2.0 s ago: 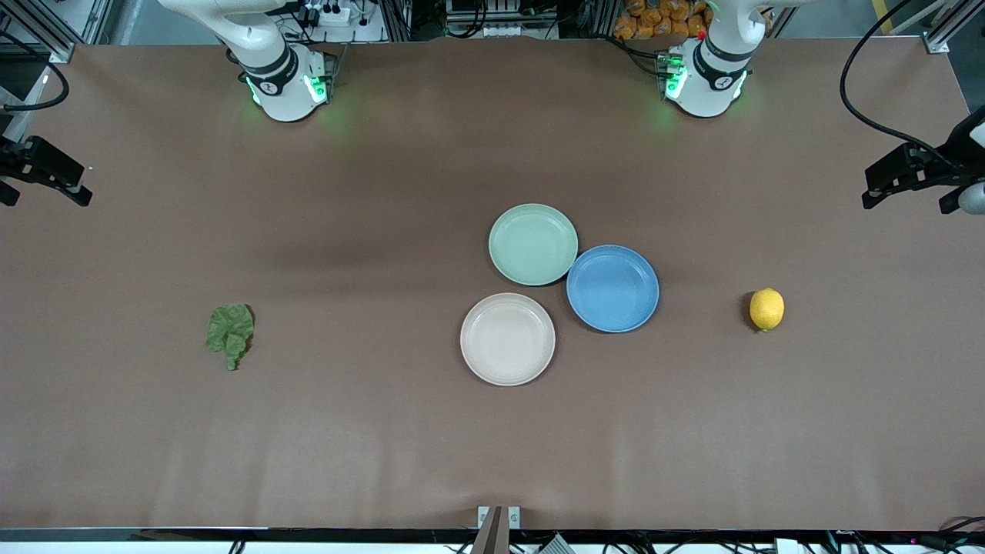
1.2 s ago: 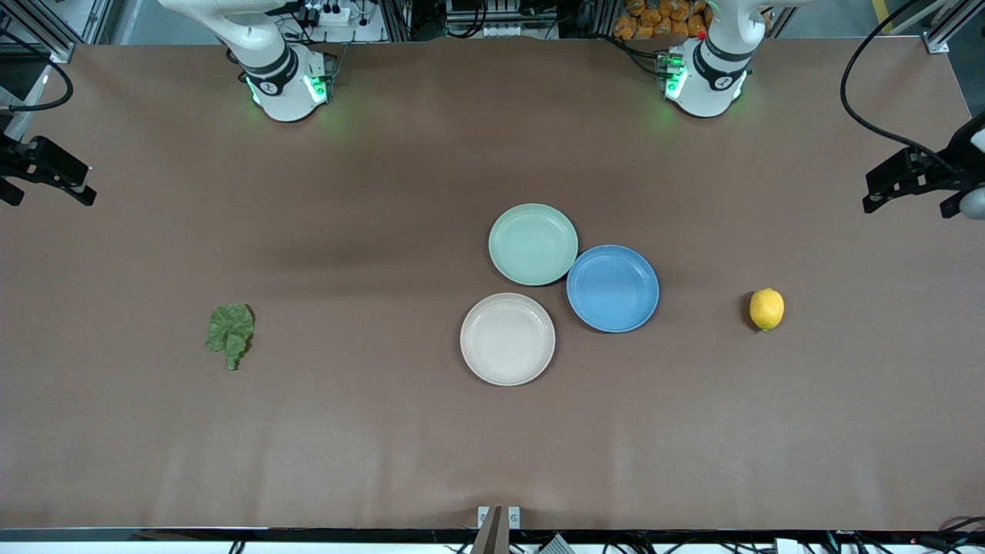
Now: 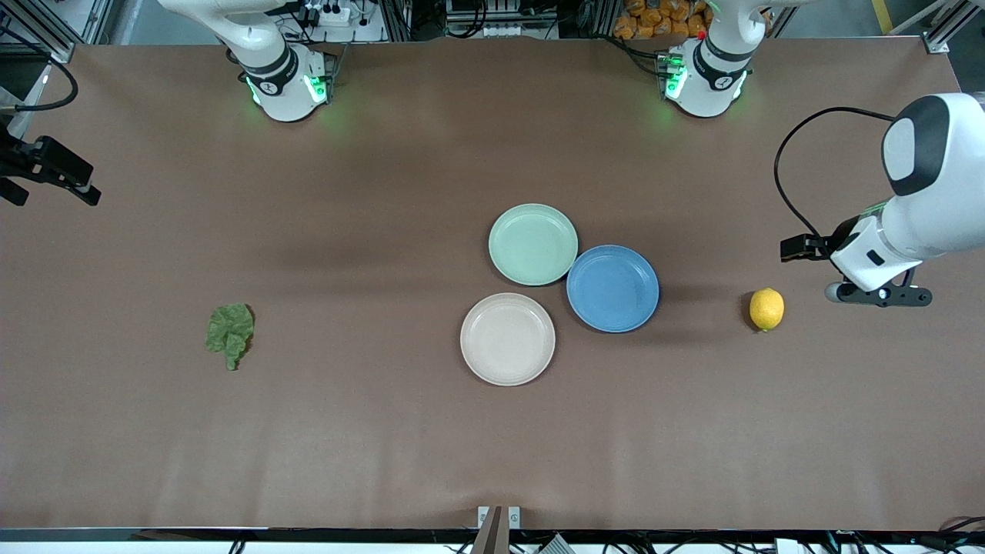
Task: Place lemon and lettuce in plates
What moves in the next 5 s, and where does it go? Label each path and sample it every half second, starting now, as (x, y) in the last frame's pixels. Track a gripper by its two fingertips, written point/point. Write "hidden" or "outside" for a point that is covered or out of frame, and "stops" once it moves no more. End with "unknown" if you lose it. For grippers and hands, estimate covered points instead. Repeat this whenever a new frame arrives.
yellow lemon: (766, 309) (766, 309) (766, 309) (766, 309) (766, 309) (766, 309) (766, 309) (766, 312) (764, 328) (733, 340) (685, 347)
green lettuce leaf: (229, 332) (229, 332) (229, 332) (229, 332) (229, 332) (229, 332) (229, 332) (229, 333) (228, 339) (240, 335) (277, 289)
robot's left gripper: (785, 258)/(836, 261) (781, 267)/(831, 270) (773, 273)/(821, 276) (774, 283)/(821, 286) (759, 301)/(803, 304) (752, 305)/(794, 308) (745, 310)/(787, 314) (749, 314)/(778, 317) (750, 332)/(780, 333) (717, 347)/(746, 344) (671, 357)/(699, 348)
robot's right gripper: (29, 200)/(95, 200) (29, 200)/(95, 200) (29, 200)/(95, 200) (32, 201)/(98, 202) (88, 231)/(145, 232) (160, 285)/(206, 285) (196, 326)/(237, 326) (212, 336)/(248, 336) (230, 344)/(239, 343) (240, 342)/(242, 342) (279, 301)/(281, 301)

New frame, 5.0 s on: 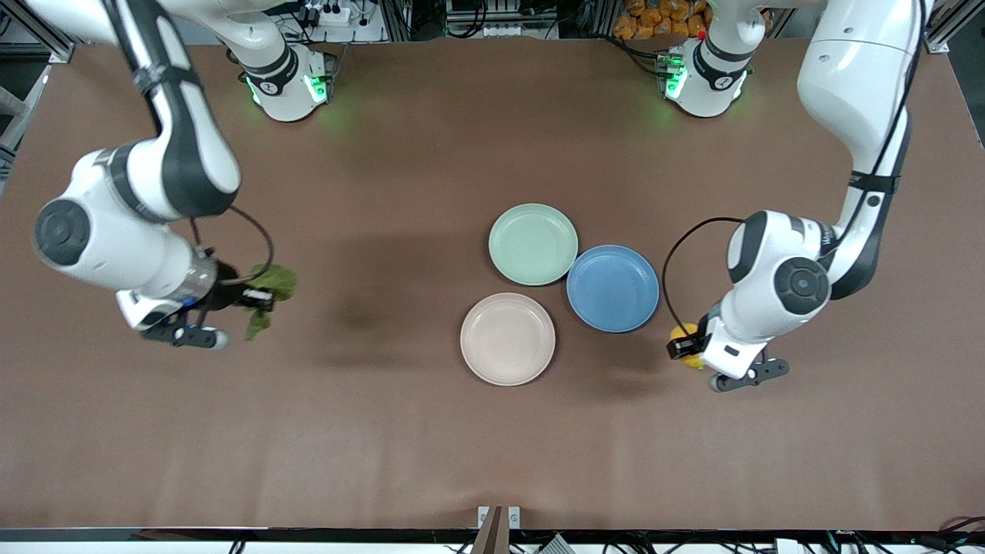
yellow lemon: (689, 346) (639, 352) (590, 356) (558, 353) (537, 348) (522, 346) stops
green lettuce leaf: (268, 294) (383, 234) (481, 199) (522, 212) (526, 231) (524, 247) stops
robot's left gripper: (675, 356)/(703, 348) (625, 364)/(652, 354) (573, 363)/(599, 352) (546, 365)/(572, 355) (520, 354)/(546, 346) (501, 341)/(529, 334) (503, 352)/(541, 341) (581, 374)/(619, 359) (644, 357)/(682, 340) (692, 318)/(729, 297) (706, 283)/(743, 262)
robot's right gripper: (270, 305)/(272, 305) (382, 249)/(384, 250) (480, 203)/(482, 203) (521, 226)/(522, 227) (527, 240)/(530, 241) (514, 235)/(539, 248) (486, 214)/(522, 234) (414, 184)/(457, 204) (325, 175)/(377, 186) (229, 183)/(287, 186) (116, 191)/(178, 192)

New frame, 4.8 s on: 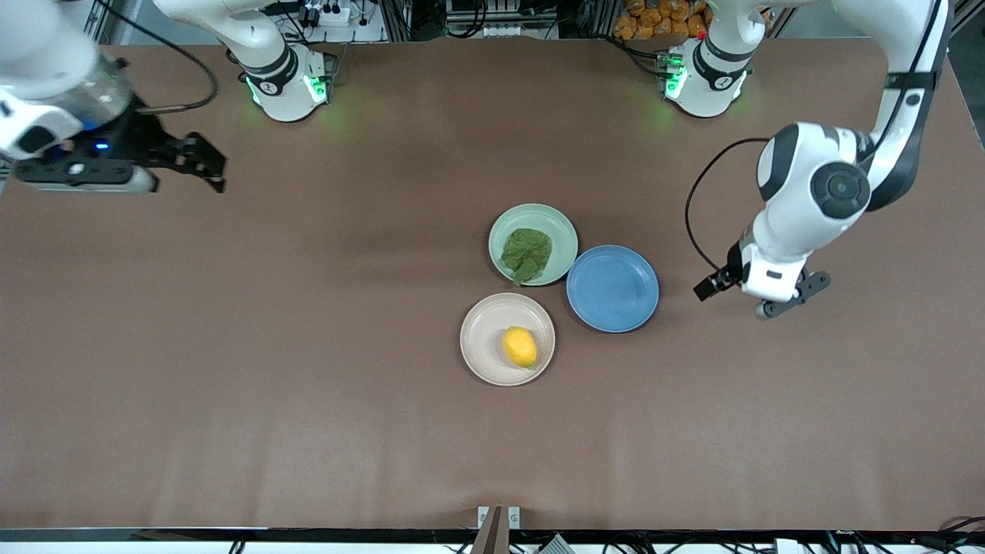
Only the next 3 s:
robot's left gripper: (702, 297)/(739, 276) (710, 277)/(750, 259) (771, 267)/(824, 259) (821, 230)/(883, 224) (858, 202)/(926, 198) (854, 193)/(922, 191) (854, 204)/(923, 202)
robot's right gripper: (162, 187)/(222, 187) (77, 198)/(140, 201) (56, 209)/(120, 215) (70, 217)/(133, 222) (77, 219)/(139, 223) stops

